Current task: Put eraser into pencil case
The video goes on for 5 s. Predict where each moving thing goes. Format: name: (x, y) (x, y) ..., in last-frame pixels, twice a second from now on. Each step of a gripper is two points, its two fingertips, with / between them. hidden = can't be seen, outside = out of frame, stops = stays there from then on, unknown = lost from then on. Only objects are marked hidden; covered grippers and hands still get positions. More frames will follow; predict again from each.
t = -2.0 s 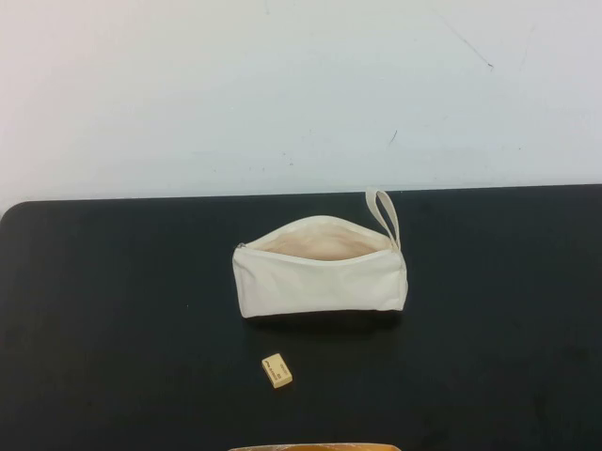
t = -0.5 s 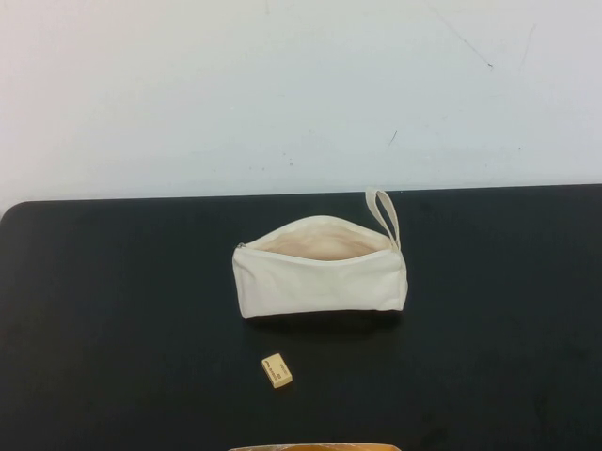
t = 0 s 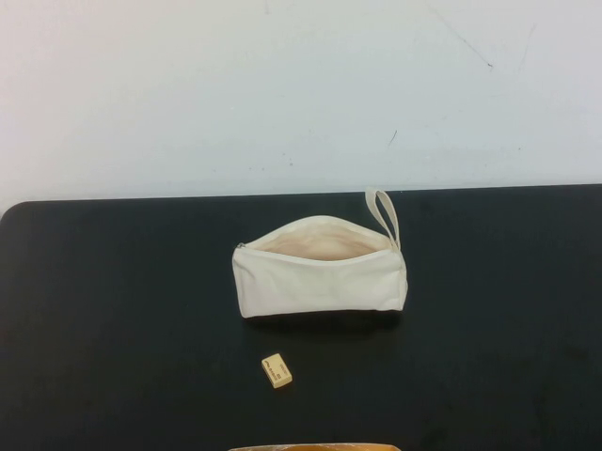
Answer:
robot's left gripper: outside outside outside outside outside (115, 378)/(115, 378) (181, 356)/(182, 356) (258, 337)/(283, 344) (255, 368)/(286, 392) (259, 357)/(293, 387) (266, 350)/(300, 380)

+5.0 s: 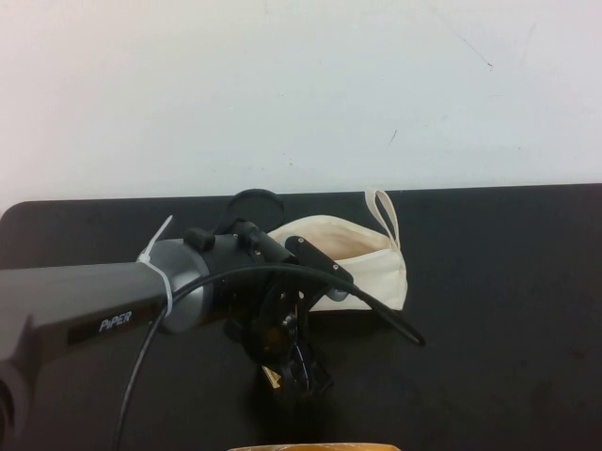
small yellow eraser: (277, 370) (277, 370) hidden hidden (280, 344) hidden hidden hidden hidden hidden hidden
robot's left gripper: (266, 350)/(300, 380) (264, 353)/(297, 385) (261, 377)/(282, 395) (262, 379)/(281, 395) (273, 358)/(293, 373) (318, 231)/(339, 246) (315, 236)/(348, 258) (286, 124)/(289, 126) (187, 84)/(187, 84) (196, 85)/(196, 85) (174, 115)/(175, 115)

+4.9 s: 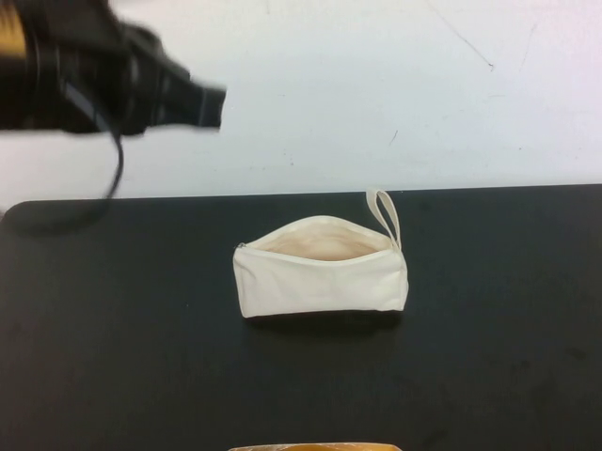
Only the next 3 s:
robot's left gripper: (190, 93)/(190, 93) (6, 232)/(6, 232) outside outside outside stops

